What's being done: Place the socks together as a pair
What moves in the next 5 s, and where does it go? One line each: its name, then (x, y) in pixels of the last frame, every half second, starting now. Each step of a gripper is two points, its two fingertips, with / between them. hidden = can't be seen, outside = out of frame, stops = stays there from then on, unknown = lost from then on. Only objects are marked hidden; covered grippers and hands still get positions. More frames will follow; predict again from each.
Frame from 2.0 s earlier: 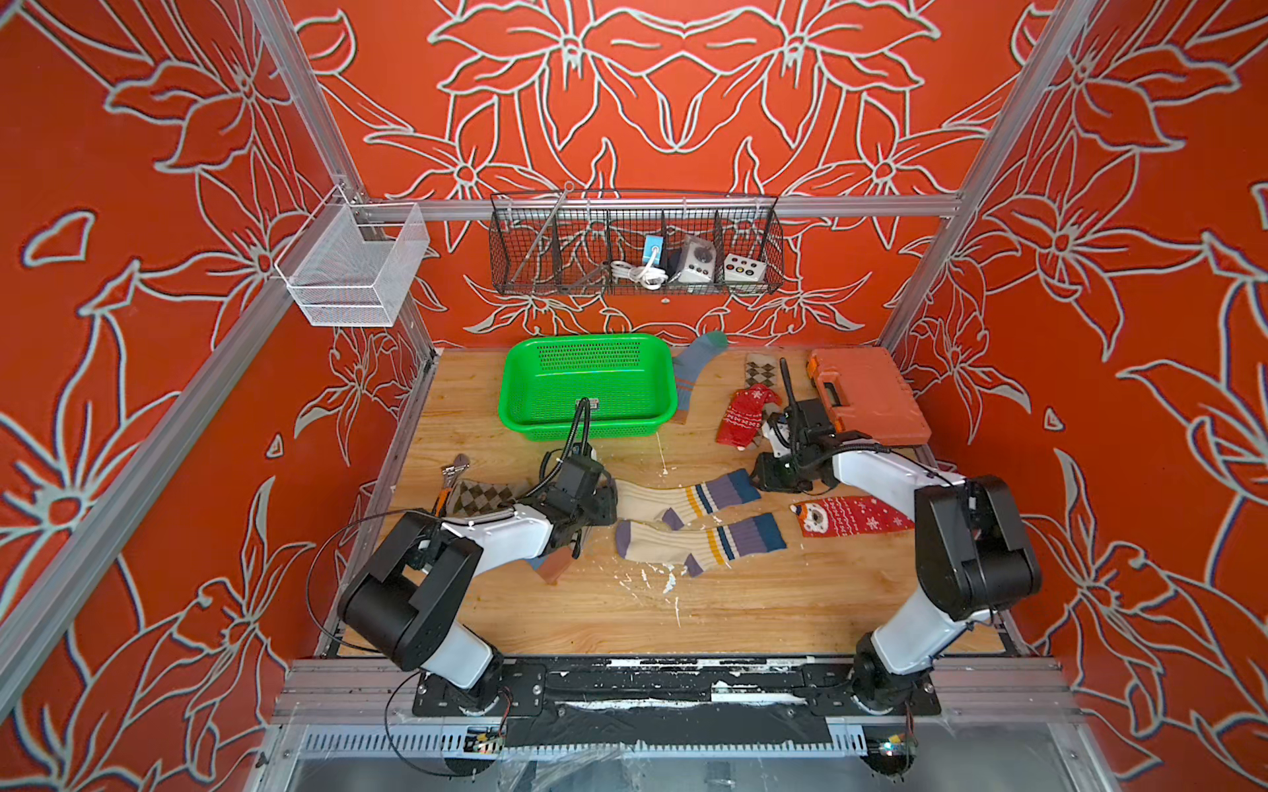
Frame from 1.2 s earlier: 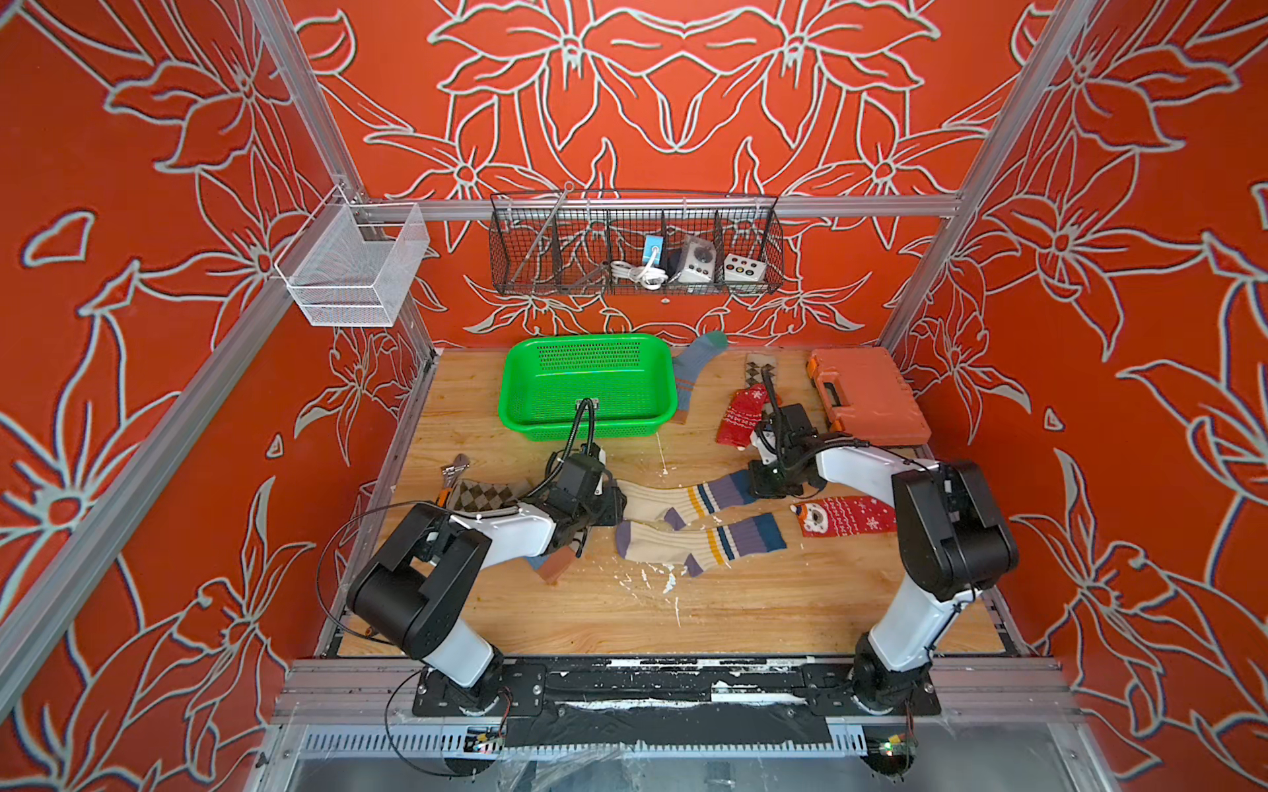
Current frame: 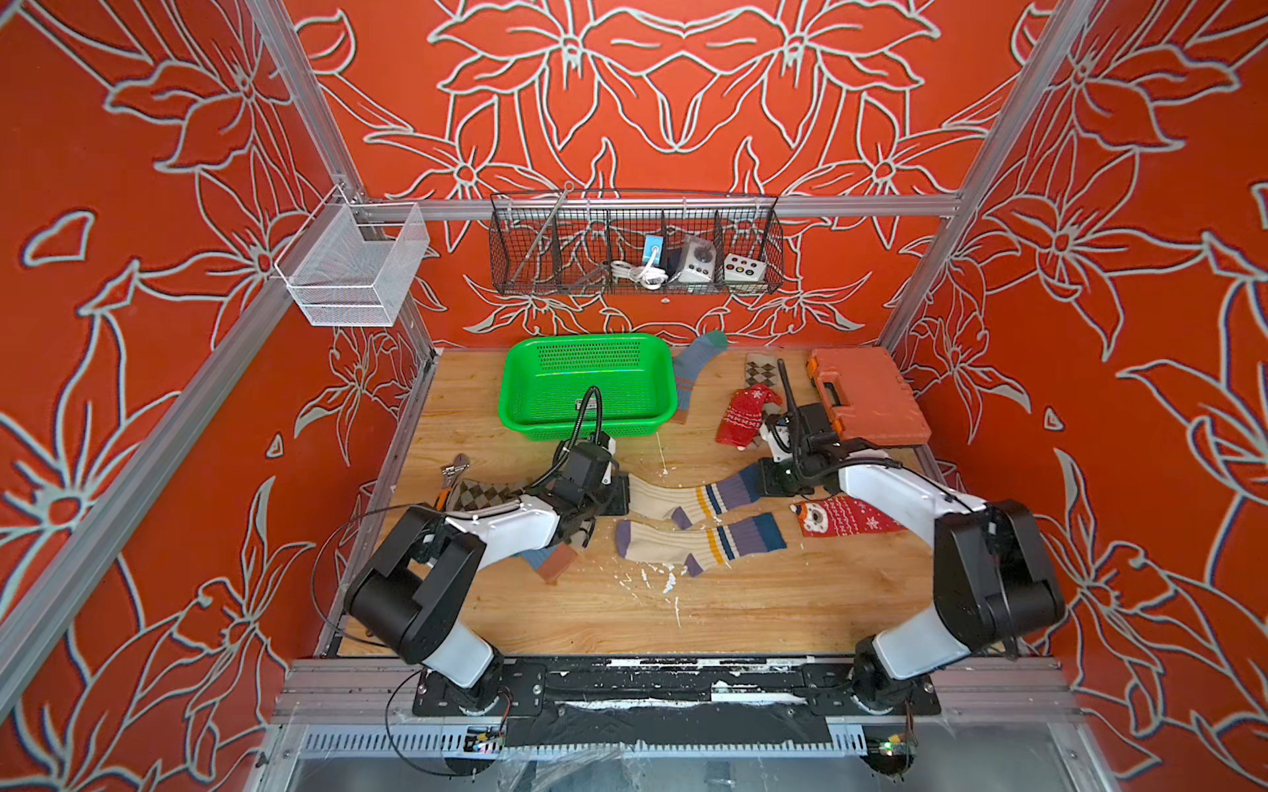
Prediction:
beige and purple striped sock: (693, 497) (709, 499) (709, 533) (707, 535) (704, 538) (706, 536) (704, 538) (701, 540) (699, 542) (696, 543) (689, 506)
beige and purple striped sock: (699, 543) (699, 543) (699, 543) (699, 543) (699, 543) (699, 543) (699, 543) (699, 543) (699, 543) (699, 543) (692, 507)
left gripper: (628, 489)/(628, 499) (652, 491)/(650, 501) (646, 517)/(644, 525) (640, 521)/(638, 529) (635, 524)/(635, 532) (635, 520)/(635, 528) (633, 520)/(633, 530) (631, 521)/(629, 538) (630, 521)/(626, 548) (629, 526)/(625, 548) (626, 493)/(625, 505)
right gripper: (763, 471)/(765, 481) (781, 471)/(783, 481) (777, 511)/(779, 521) (777, 517)/(779, 527) (780, 521)/(782, 531) (779, 520)/(781, 530) (779, 523)/(781, 533) (777, 526)/(779, 541) (775, 528)/(777, 549) (775, 529)/(777, 546) (766, 492)/(768, 504)

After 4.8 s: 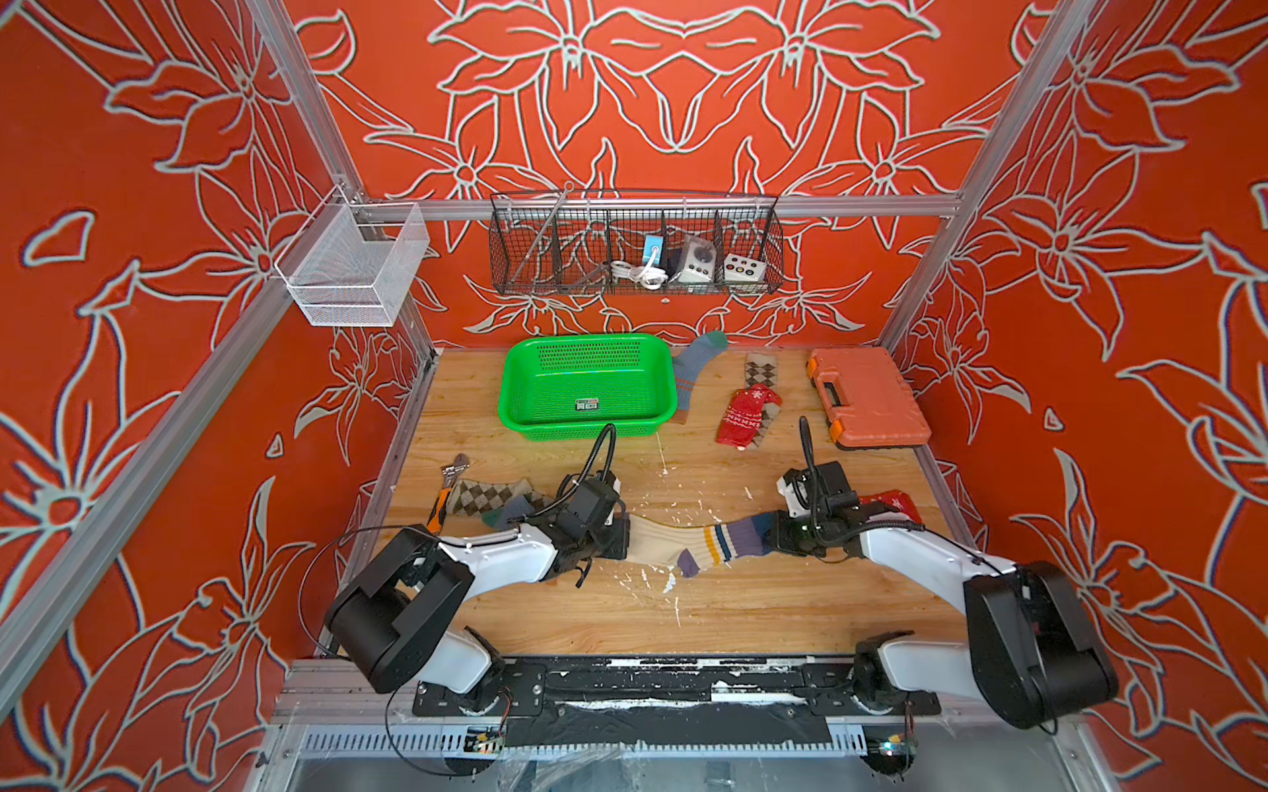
beige and purple striped sock: (695, 543) (680, 452) (634, 368) (604, 362) (600, 383) (599, 384) (592, 397) (589, 408) stops
beige and purple striped sock: (699, 543) (681, 453) (634, 370) (604, 364) (600, 385) (599, 386) (592, 399) (589, 409) stops
left gripper: (628, 531)/(626, 544) (624, 436)/(623, 447) (594, 359)/(594, 369) (567, 364)/(567, 374) (559, 372)/(559, 382) (554, 372)/(554, 382) (550, 382)/(550, 392) (546, 385)/(536, 404) (627, 397)/(622, 419) (655, 417)/(650, 440) (663, 438)/(658, 463)
right gripper: (775, 529)/(777, 541) (752, 438)/(754, 449) (685, 341)/(687, 351) (648, 322)/(650, 332) (650, 356)/(653, 366) (651, 362)/(653, 372) (641, 373)/(643, 383) (644, 377)/(643, 396) (714, 386)/(714, 407) (741, 396)/(740, 418) (753, 406)/(752, 428)

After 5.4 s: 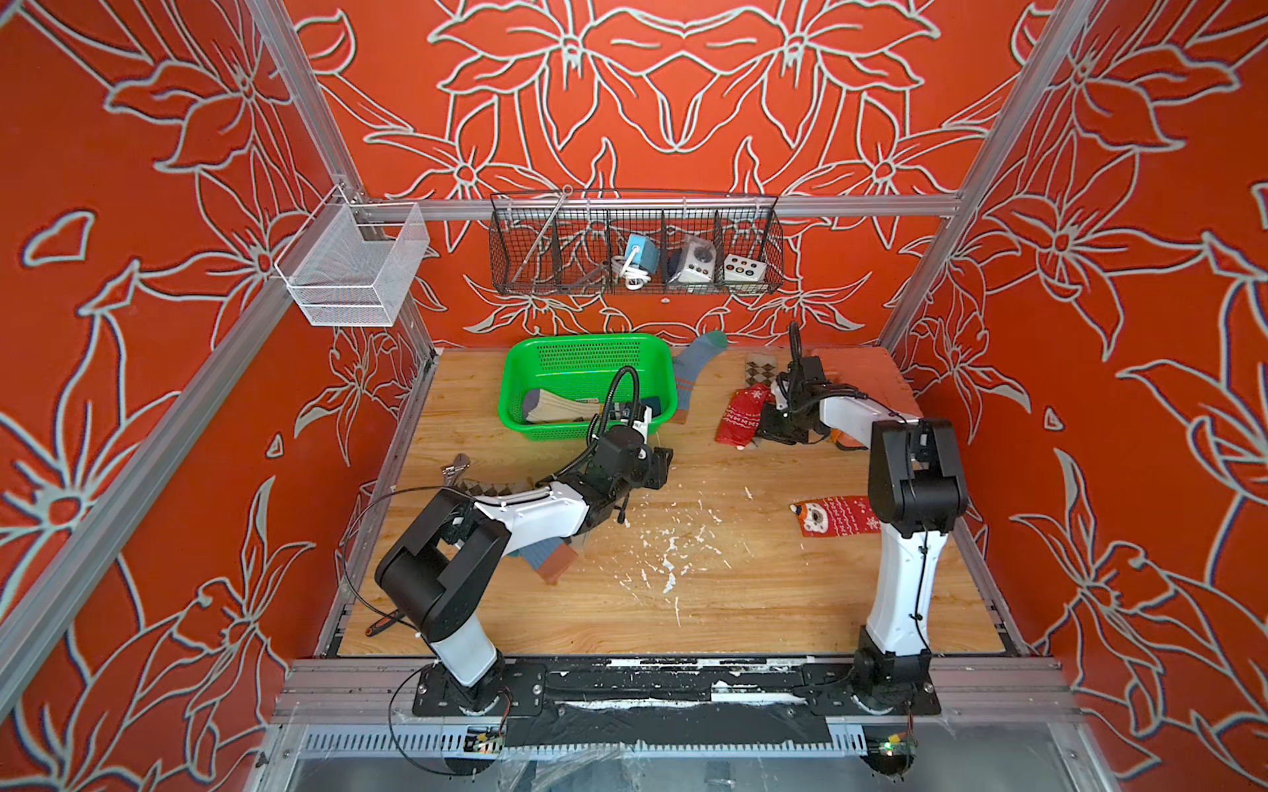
brown argyle sock: (763, 392) (759, 396) (753, 404) (721, 447) (695, 521) (702, 511) (703, 509) (702, 509) (676, 507) (666, 510) (675, 527)
red patterned sock: (747, 416) (736, 415) (725, 416) (737, 412) (735, 412) (735, 412) (735, 412) (735, 412) (730, 428) (745, 430) (749, 442)
left gripper: (670, 455)/(664, 481) (667, 453)/(661, 480) (664, 449)/(658, 479) (642, 442)/(636, 473) (616, 475)/(610, 509) (647, 524)/(633, 556) (674, 565)/(659, 593) (670, 567)/(665, 583) (638, 530)/(636, 540) (630, 519)/(627, 531) (628, 524)/(625, 534)
right gripper: (763, 414)/(761, 436) (759, 406)/(759, 416) (759, 380)/(759, 390) (735, 430)/(737, 438) (678, 513)/(682, 521) (731, 477)/(735, 498) (743, 474)/(745, 496) (740, 474)/(740, 495) (717, 473)/(718, 485) (699, 491)/(701, 501) (710, 531)/(712, 541)

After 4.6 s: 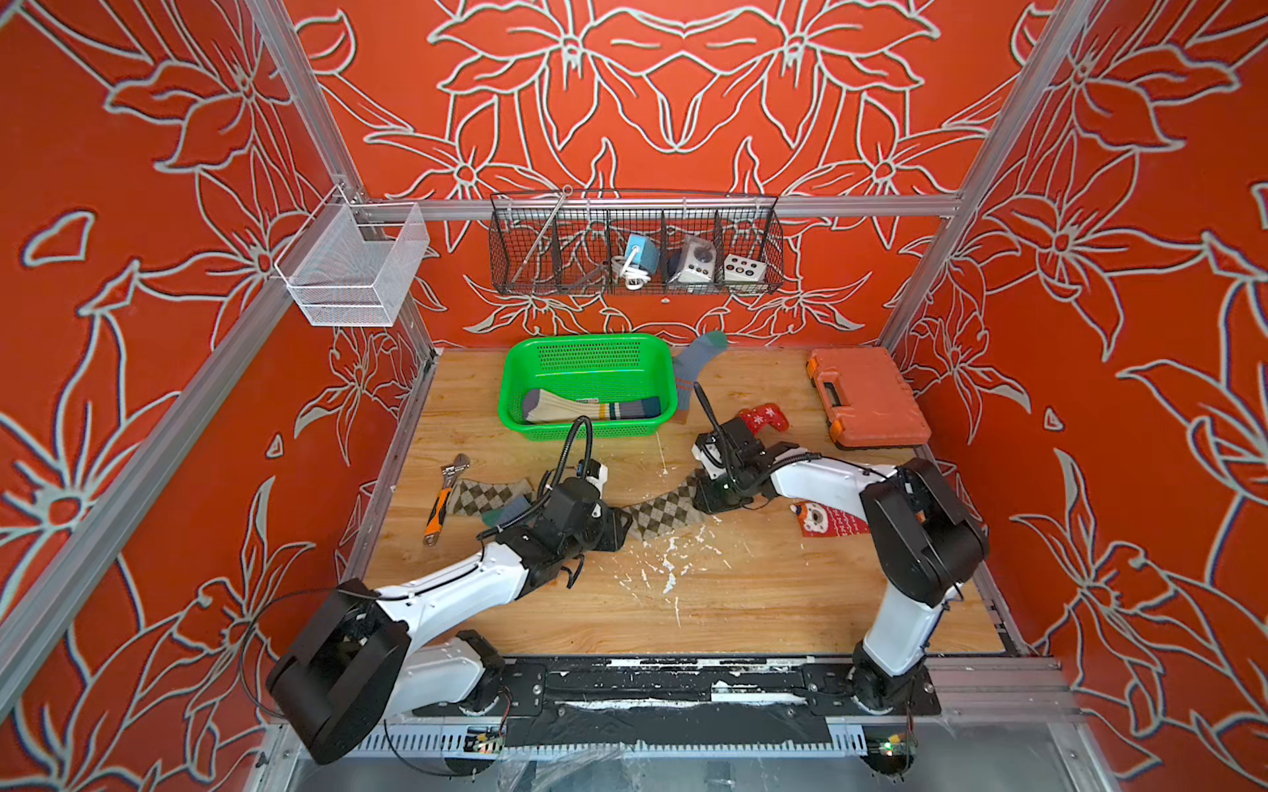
brown argyle sock: (666, 511) (678, 531) (683, 527) (686, 523) (682, 515) (682, 515) (682, 515) (685, 524) (689, 539) (691, 550) (691, 550)
left gripper: (630, 519)/(626, 531) (628, 525)/(624, 535) (630, 526)/(628, 537) (630, 525)/(630, 537) (622, 519)/(622, 531) (623, 518)/(623, 530) (626, 517)/(624, 529) (622, 515)/(621, 526) (621, 513)/(619, 532) (620, 511)/(615, 536) (609, 508)/(603, 519)
right gripper: (695, 495)/(697, 505) (713, 541)/(715, 550) (731, 499)/(733, 509) (749, 459)/(751, 470) (765, 435)/(765, 452) (758, 454)/(759, 469) (745, 480)/(747, 491) (754, 501)/(756, 510) (761, 515)/(768, 529) stops

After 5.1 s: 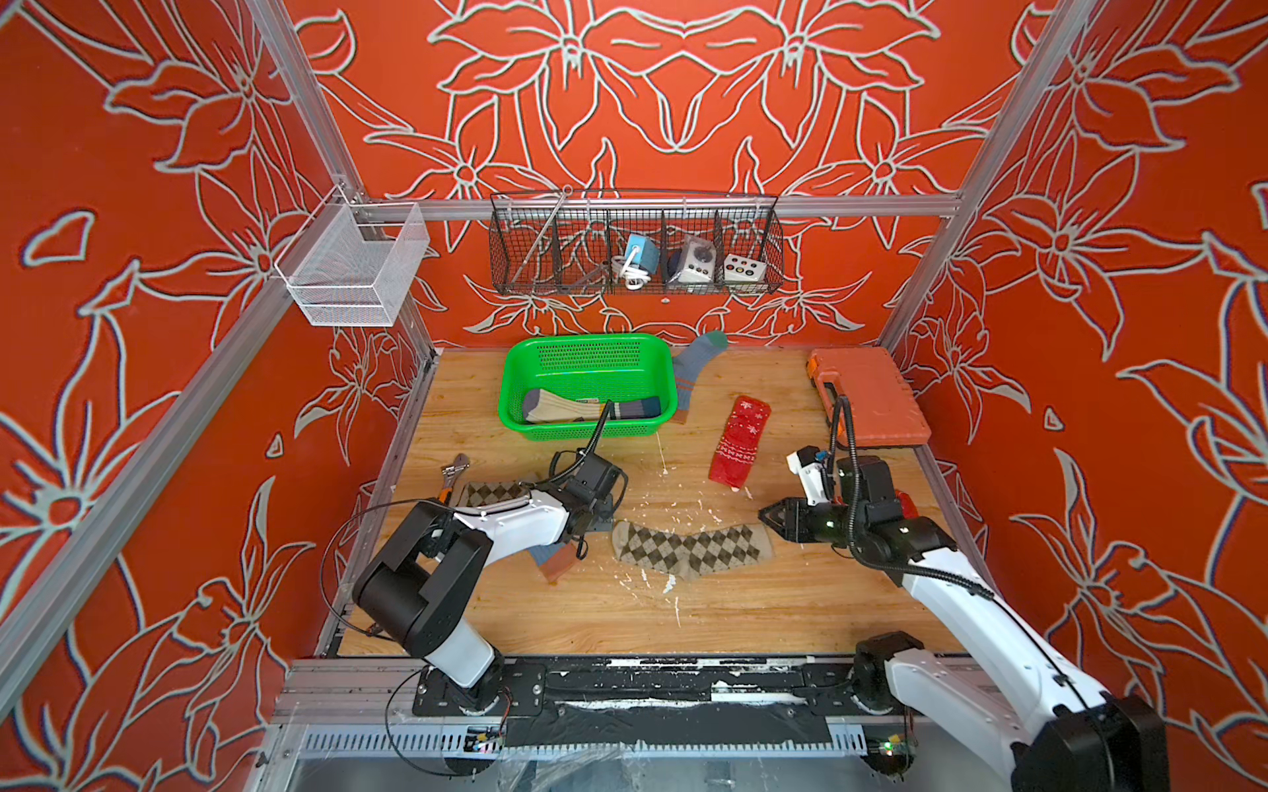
brown argyle sock: (527, 503) (553, 488) (601, 462) (627, 489) (649, 516) (678, 511) (695, 510) stops
blue sock with orange cuff: (541, 539) (572, 533) (577, 533) (578, 533) hidden hidden (578, 533) (578, 528) (573, 517) (567, 509) (567, 509)
left gripper: (606, 507)/(600, 515) (614, 472)/(611, 481) (629, 443)/(627, 453) (645, 473)/(643, 483) (667, 511)/(662, 525) (687, 495)/(676, 521) (651, 502)/(643, 533) (609, 513)/(602, 539) (588, 509)/(581, 531) stops
right gripper: (759, 513)/(775, 535) (761, 513)/(775, 535) (762, 506)/(776, 527) (760, 500)/(774, 522) (757, 499)/(771, 520) (758, 498)/(772, 519) (762, 487)/(773, 507) (751, 466)/(759, 482) (745, 459)/(752, 473) (747, 469)/(753, 484) (747, 481)/(755, 497)

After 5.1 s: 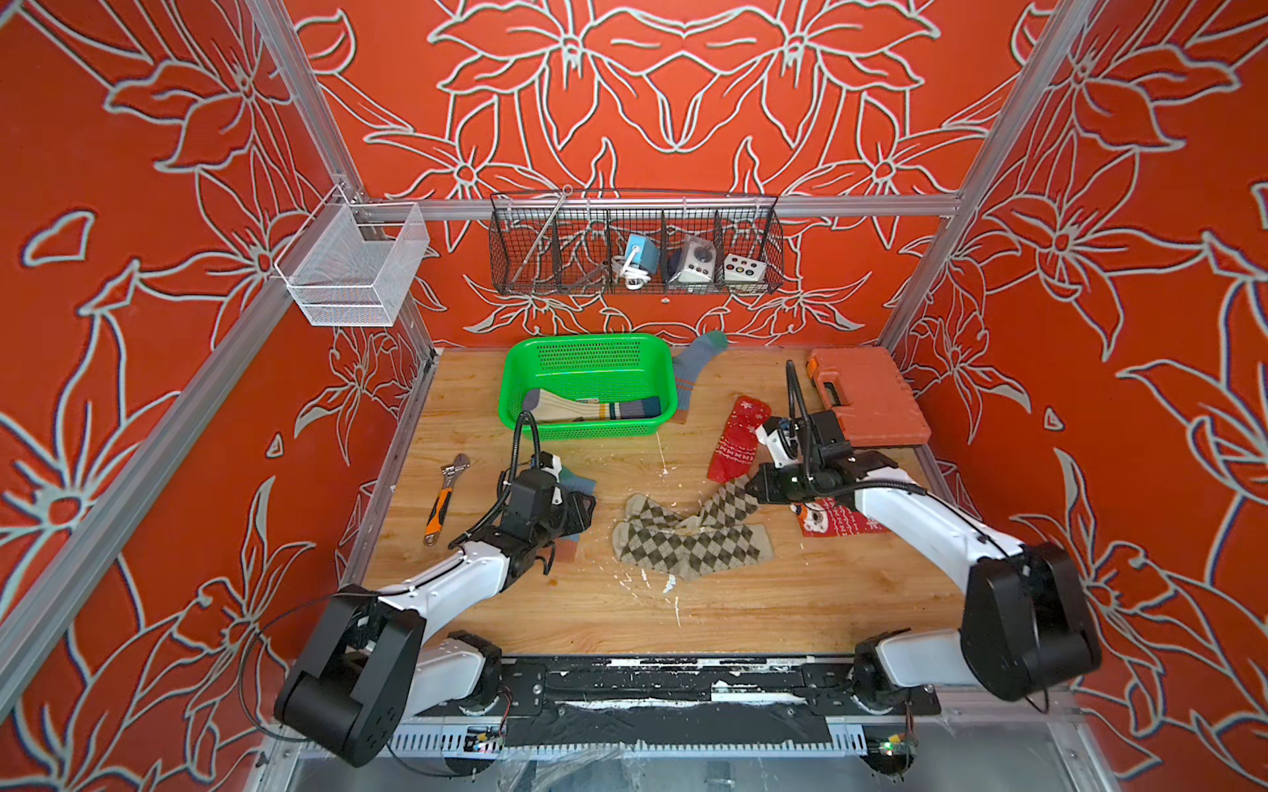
brown argyle sock: (695, 511) (695, 511) (695, 513) (695, 519) (692, 529) (688, 542) (691, 546) (691, 540) (691, 523) (689, 509) (680, 511)
left gripper: (594, 501)/(586, 527) (619, 492)/(613, 519) (631, 494)/(627, 516) (633, 500)/(631, 515) (631, 510)/(629, 522) (627, 519)/(624, 531) (630, 518)/(626, 530) (629, 513)/(626, 525) (623, 504)/(620, 516) stops
right gripper: (747, 483)/(755, 499) (752, 470)/(758, 487) (748, 462)/(750, 476) (744, 473)/(748, 484) (750, 498)/(754, 507) (759, 526)/(763, 534) (761, 529)/(764, 537) (764, 526)/(766, 536) (764, 504)/(765, 513) (759, 488)/(761, 496) (743, 491)/(745, 499)

